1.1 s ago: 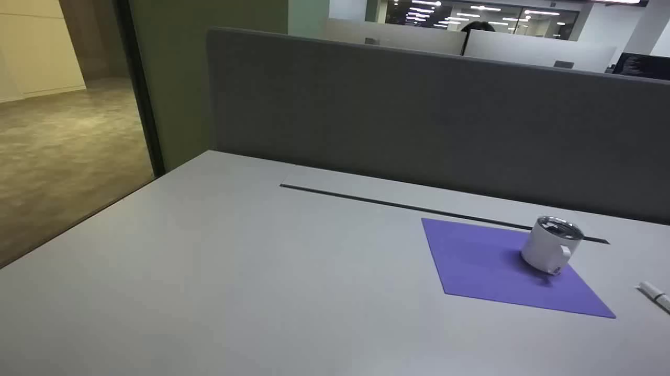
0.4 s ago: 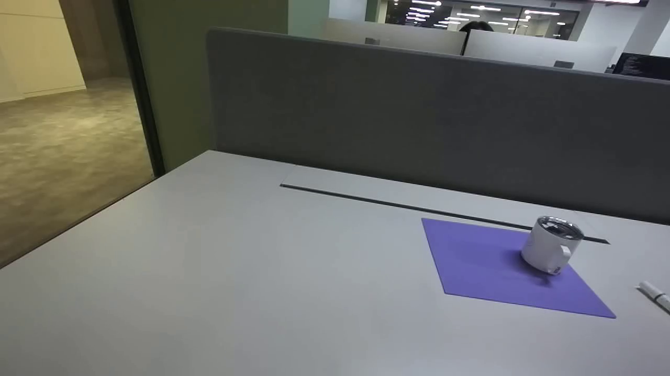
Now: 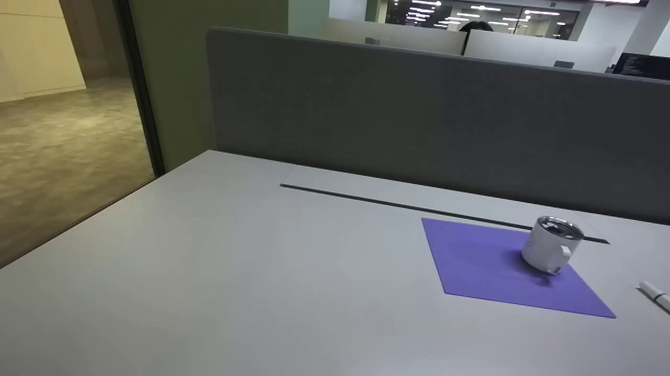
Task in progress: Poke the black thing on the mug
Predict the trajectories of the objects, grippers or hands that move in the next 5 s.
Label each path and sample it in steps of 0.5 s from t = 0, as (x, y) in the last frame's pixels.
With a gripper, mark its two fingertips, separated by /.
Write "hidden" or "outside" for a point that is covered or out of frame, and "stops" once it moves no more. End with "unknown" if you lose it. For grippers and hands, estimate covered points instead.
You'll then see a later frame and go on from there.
black robot gripper: outside (531, 98)/(607, 108) (533, 121)/(602, 129) (553, 127)/(612, 134) (588, 149)/(622, 154) (602, 172)/(615, 174) (599, 180)/(605, 182) (596, 188)/(601, 190) (584, 203)/(590, 205) (571, 211)/(577, 213) (564, 220)/(569, 223)

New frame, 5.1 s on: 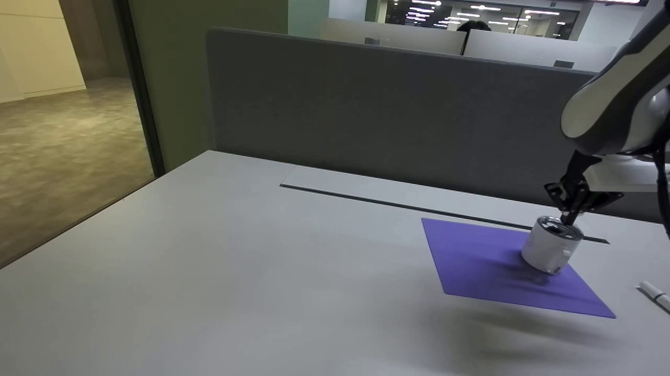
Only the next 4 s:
black robot gripper: (563, 221)/(568, 225) (555, 228)/(560, 231) (551, 227)/(556, 230) (552, 228)/(557, 231) (553, 230)/(558, 233) (558, 229)/(563, 232) (550, 204)/(555, 207) (574, 190)/(601, 196) (604, 177)/(655, 188)

